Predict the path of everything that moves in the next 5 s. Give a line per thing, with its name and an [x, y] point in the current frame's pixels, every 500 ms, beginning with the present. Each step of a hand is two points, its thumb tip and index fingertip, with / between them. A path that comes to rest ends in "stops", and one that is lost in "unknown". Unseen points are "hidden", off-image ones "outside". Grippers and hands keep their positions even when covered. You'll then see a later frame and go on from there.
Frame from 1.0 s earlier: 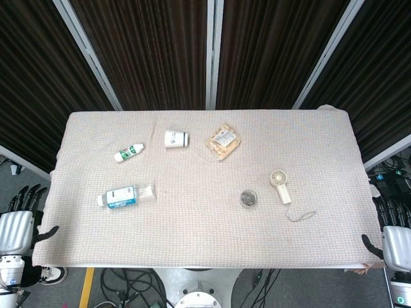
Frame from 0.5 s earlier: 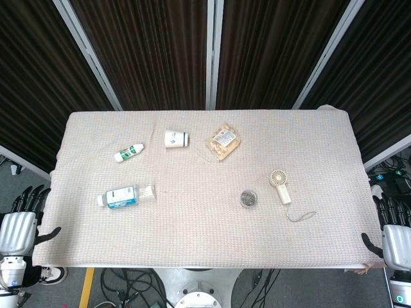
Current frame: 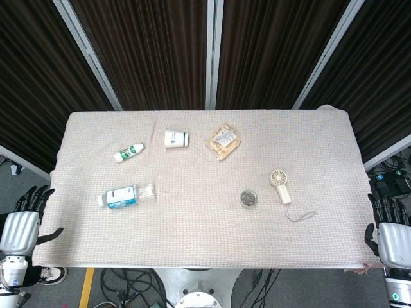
left robot hand: [62, 228]/[54, 189] [60, 230]/[52, 191] [60, 230]/[52, 192] [59, 231]/[52, 193] [58, 231]/[50, 193] [55, 232]/[46, 194] [54, 232]/[46, 194] [55, 231]/[47, 193] [57, 231]/[48, 193] [55, 229]/[47, 191] [52, 230]/[41, 192]
right robot hand: [371, 225]/[369, 194] [353, 231]/[349, 189] [334, 224]/[327, 186] [315, 221]/[305, 188] [301, 216]/[292, 186] [296, 215]/[286, 186] [293, 214]/[283, 186] [293, 215]/[283, 186] [292, 215]/[283, 186] [296, 207]/[287, 174] [336, 202]/[334, 171]

